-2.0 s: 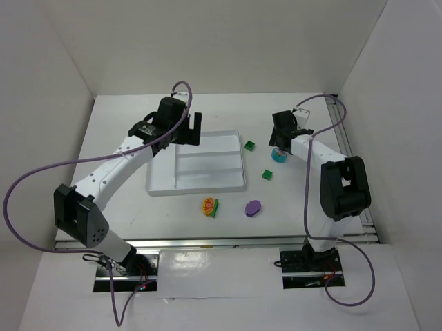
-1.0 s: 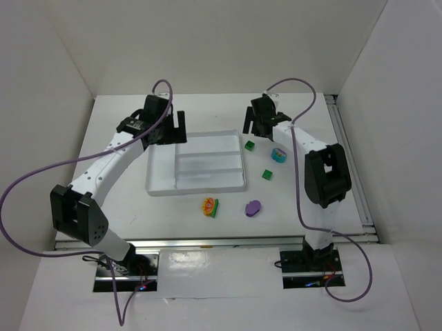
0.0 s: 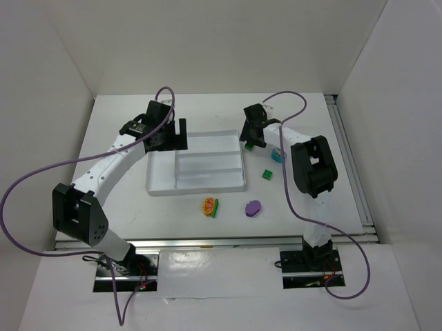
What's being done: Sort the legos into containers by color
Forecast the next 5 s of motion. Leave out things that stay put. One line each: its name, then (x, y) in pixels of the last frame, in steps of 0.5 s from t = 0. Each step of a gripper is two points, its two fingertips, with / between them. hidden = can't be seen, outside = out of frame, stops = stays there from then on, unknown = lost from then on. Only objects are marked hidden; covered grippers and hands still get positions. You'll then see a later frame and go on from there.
small green square brick: (250, 146) (251, 147) hidden (227, 148) (227, 148) (227, 148) (227, 148) (227, 148) (227, 148) hidden (227, 148)
teal printed brick: (279, 155) (279, 155) (279, 155) (279, 155) (279, 155) (279, 155) (279, 155) (277, 156) (253, 148) (226, 153) (223, 158)
robot's left gripper: (163, 147)/(185, 146) (163, 147)/(185, 146) (164, 150)/(187, 149) (174, 171)/(195, 172) (175, 166)/(197, 166) (181, 170)/(203, 172) (181, 170)/(203, 172) (182, 169)/(204, 171) (176, 162)/(199, 162) (156, 158)/(179, 153) (159, 160)/(181, 155)
robot's right gripper: (245, 140)/(257, 144) (249, 144)/(256, 147) (236, 131)/(244, 132) (217, 130)/(232, 130) (275, 129)/(293, 136) (279, 145)/(299, 153) (272, 152)/(290, 159) (272, 152)/(285, 157) (250, 143)/(264, 145) (218, 152)/(232, 151) (225, 149)/(244, 147)

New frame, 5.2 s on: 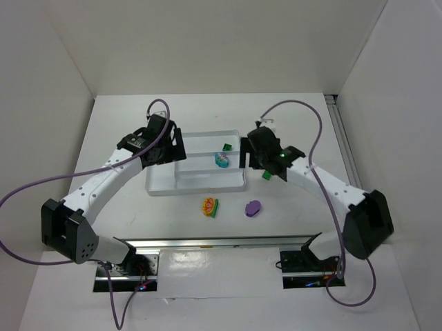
purple oval brick: (253, 208) (253, 208) (251, 204) (241, 192) (225, 178) stops
robot's left gripper: (159, 160)/(182, 155) (162, 159)/(184, 155) (161, 159)/(184, 155) (159, 166)/(181, 162) (156, 169)/(179, 164) (158, 169)/(180, 164) (161, 169)/(183, 166) (163, 167)/(185, 164) (163, 166)/(184, 164) (160, 169)/(183, 165) (163, 176)/(185, 173)
robot's right gripper: (243, 161)/(264, 161) (246, 198)/(266, 201) (246, 205)/(260, 207) (232, 173)/(246, 173) (212, 174)/(232, 173) (255, 151)/(276, 156) (262, 168)/(278, 172) (262, 173)/(276, 177) (251, 156)/(258, 157) (210, 143)/(219, 143) (210, 140)/(223, 140)

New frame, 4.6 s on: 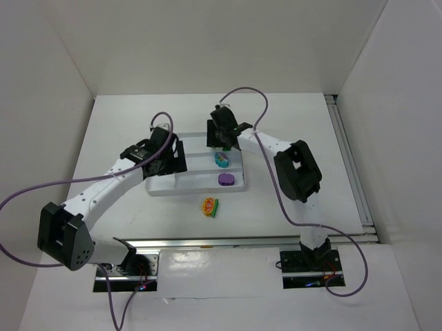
yellow-orange rounded brick: (208, 206) (208, 206) (208, 206) (208, 206) hidden hidden hidden hidden hidden (214, 164) (208, 160)
long flat green brick: (215, 208) (215, 208) (215, 208) (215, 208) hidden hidden hidden hidden hidden (222, 161) (214, 157)
robot's left gripper: (160, 171)/(183, 168) (163, 176)/(185, 172) (158, 175)/(180, 169) (152, 162)/(173, 153) (152, 162)/(173, 155) (185, 170)/(203, 169) (207, 164)/(217, 166) (217, 173)/(224, 176) (224, 180)/(227, 182) (223, 171)/(225, 173) (201, 159)/(203, 159)
robot's right gripper: (208, 143)/(218, 143) (216, 143)/(229, 144) (208, 199)/(224, 192) (198, 208)/(217, 204) (204, 207)/(218, 205) (217, 182)/(231, 176) (222, 184)/(235, 175) (219, 186)/(232, 177) (218, 187)/(231, 178) (216, 185)/(236, 173) (228, 154)/(245, 150)

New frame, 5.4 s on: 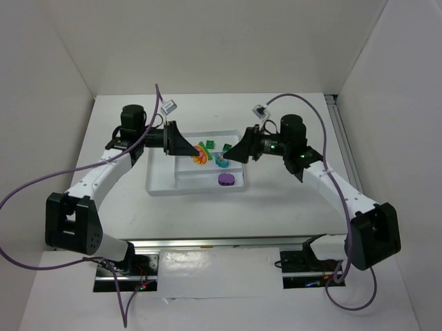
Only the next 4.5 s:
yellow-orange rounded brick: (200, 155) (199, 155) (199, 155) (198, 155) (184, 151) (161, 153) (160, 170) (166, 171) stops
long flat green brick: (205, 150) (205, 150) (205, 150) (210, 145) (221, 134) (222, 131) (215, 133) (204, 141) (188, 146) (188, 146)
robot's left gripper: (198, 152)/(199, 152) (198, 152)/(198, 153) (198, 152)/(198, 153) (198, 152)/(198, 153) (193, 144)/(195, 144) (152, 151)/(160, 149) (145, 162)/(166, 157) (142, 132)/(166, 125) (144, 129)/(168, 123) (139, 126)/(164, 119)
robot's right gripper: (224, 154)/(232, 150) (208, 159)/(212, 153) (205, 153)/(206, 151) (208, 152)/(209, 150) (221, 136)/(226, 134) (221, 135)/(227, 134) (214, 137)/(221, 135) (207, 147)/(213, 144) (185, 144)/(203, 136) (283, 117)/(304, 126)

